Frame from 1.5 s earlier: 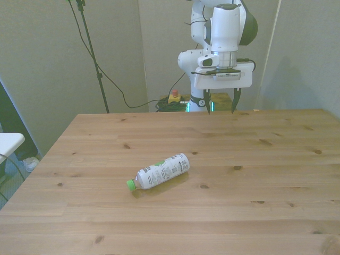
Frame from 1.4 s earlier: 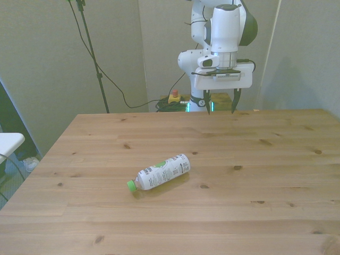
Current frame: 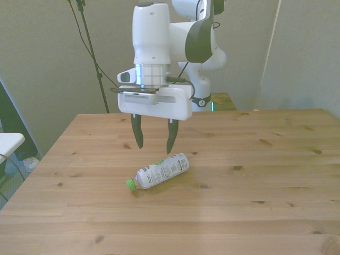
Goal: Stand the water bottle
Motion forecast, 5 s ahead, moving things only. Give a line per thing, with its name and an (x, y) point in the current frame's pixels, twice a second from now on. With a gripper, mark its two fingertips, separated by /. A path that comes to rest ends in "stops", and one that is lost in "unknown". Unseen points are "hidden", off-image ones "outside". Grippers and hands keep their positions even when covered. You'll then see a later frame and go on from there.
white water bottle with green cap: (160, 172) (160, 172) (160, 172) (160, 172) (160, 172) (161, 171) (163, 169) (170, 168) (185, 163) (196, 172) (198, 178)
robot gripper: (141, 148)/(168, 154) (121, 163)/(144, 172) (116, 173)/(135, 184) (120, 178)/(137, 188) (123, 183)/(139, 193) (127, 188)/(141, 197) (133, 188)/(141, 193) (142, 175)/(154, 179) (166, 153)/(181, 156) (180, 155)/(197, 160) (183, 158)/(200, 163)

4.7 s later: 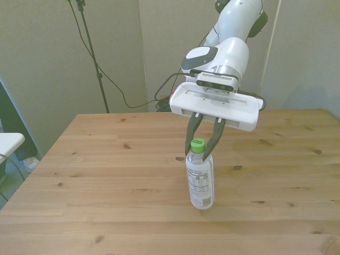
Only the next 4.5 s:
white water bottle with green cap: (200, 176) (196, 179) (193, 181) (191, 181) (187, 184) stops
robot gripper: (186, 156)/(203, 161) (181, 159)/(197, 164) (175, 162)/(191, 168) (166, 162)/(189, 170) (163, 150)/(198, 161) (164, 119)/(202, 126) (176, 115)/(213, 120) (183, 111)/(218, 113) (189, 104)/(219, 104) (192, 100)/(220, 98)

